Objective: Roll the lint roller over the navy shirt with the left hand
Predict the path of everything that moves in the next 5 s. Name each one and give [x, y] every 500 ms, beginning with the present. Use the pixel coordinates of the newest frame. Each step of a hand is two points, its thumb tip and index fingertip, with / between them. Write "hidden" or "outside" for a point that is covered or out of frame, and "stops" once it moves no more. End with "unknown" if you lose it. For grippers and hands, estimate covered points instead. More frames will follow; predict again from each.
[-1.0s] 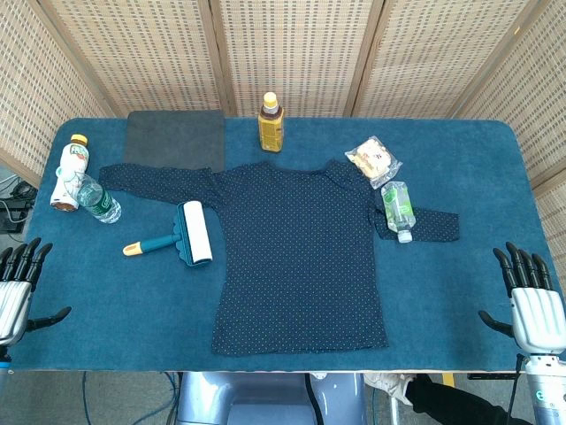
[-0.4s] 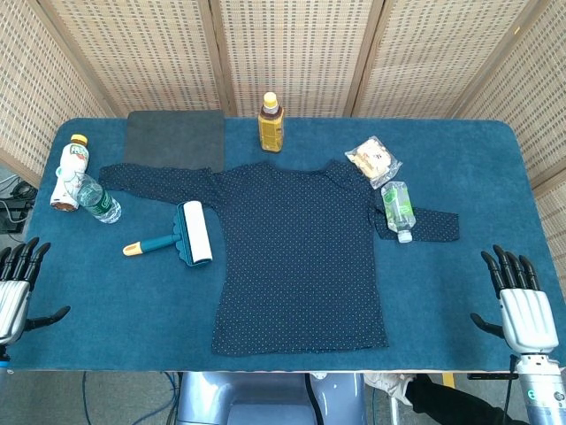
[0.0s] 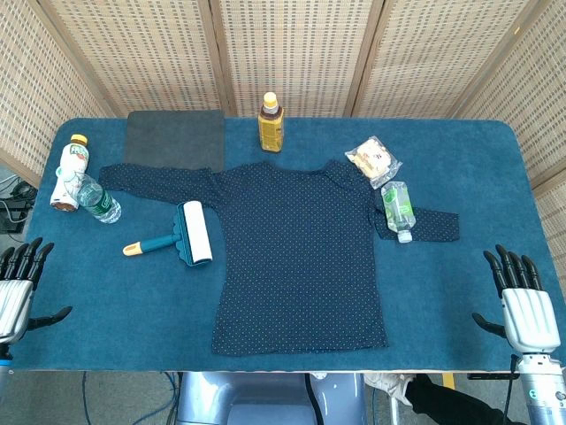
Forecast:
teal lint roller with white roll: [182, 236] [182, 236] [182, 236] [182, 236] [182, 236] [182, 236] [182, 236] [182, 236] [189, 233] [199, 239] [218, 238]
left robot hand: [72, 307]/[53, 243] [79, 286]/[62, 227] [96, 255]/[90, 232] [111, 249]/[107, 231] [131, 250]/[128, 234] [146, 250]/[143, 234] [153, 251]/[150, 236] [155, 251]/[152, 237] [157, 243]/[156, 229] [165, 246]/[165, 232] [183, 244]/[183, 231]
right robot hand: [473, 313]/[485, 251] [475, 313]/[488, 251] [478, 313]/[491, 251] [477, 313]/[490, 251] [476, 313]/[488, 251] [476, 313]/[489, 251] [478, 313]/[492, 251] [476, 313]/[491, 251] [477, 313]/[493, 250] [480, 312]/[498, 249] [486, 312]/[503, 249]

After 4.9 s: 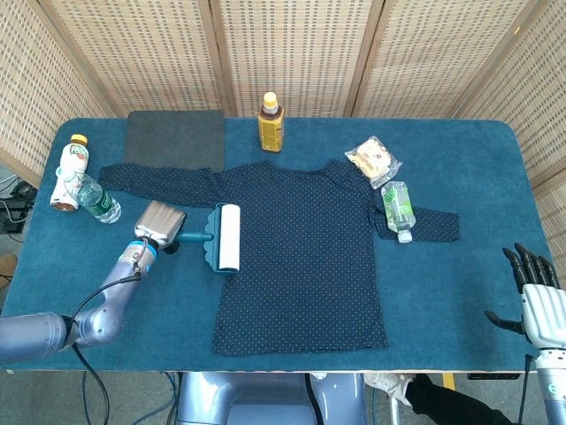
teal lint roller with white roll: [213, 237] [235, 241] [263, 243] [279, 245] [247, 244] [231, 244] [254, 249] [274, 254] [253, 251] [218, 239] [199, 240]
left robot hand: [179, 243]/[178, 231] [203, 245]/[203, 232] [234, 246]/[235, 234] [253, 249]/[255, 237] [220, 248]/[224, 237] [204, 248]/[207, 236] [228, 252]/[231, 240] [250, 257]/[253, 245] [227, 254]/[230, 242] [183, 246]/[187, 232] [164, 247]/[174, 216]
right robot hand: [486, 312]/[503, 249] [486, 312]/[502, 249] [484, 312]/[502, 249] [483, 312]/[501, 250] [482, 313]/[498, 250] [479, 315]/[493, 252] [479, 315]/[493, 252] [479, 314]/[494, 252] [478, 316]/[491, 253] [467, 319]/[477, 256] [466, 319]/[476, 257]

